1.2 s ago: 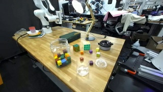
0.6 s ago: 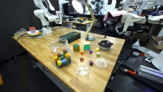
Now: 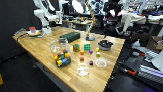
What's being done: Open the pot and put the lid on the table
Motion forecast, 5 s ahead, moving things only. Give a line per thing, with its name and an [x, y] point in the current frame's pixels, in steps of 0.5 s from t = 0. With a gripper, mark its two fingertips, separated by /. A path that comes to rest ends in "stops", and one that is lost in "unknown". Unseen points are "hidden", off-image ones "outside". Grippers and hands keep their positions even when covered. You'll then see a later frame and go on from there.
gripper: [115, 18]/[107, 18] [113, 20]/[105, 21] [113, 21]/[105, 21] [110, 25]/[102, 25] [112, 31]/[104, 32] [112, 32]/[104, 33] [111, 35]/[103, 36] [111, 40]/[104, 41] [110, 41]/[103, 42] [108, 41]/[103, 42] [107, 41]/[104, 41]

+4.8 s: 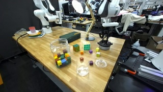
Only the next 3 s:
black pot lid: [105, 43] [105, 43] [105, 42] [105, 39] [106, 35] [110, 35] [114, 42]
gripper: [107, 41]/[103, 41] [107, 41]/[104, 41] [107, 41]/[104, 41] [106, 38]/[103, 39] [106, 34]/[104, 34] [112, 34]/[109, 33] [115, 41]/[112, 41]

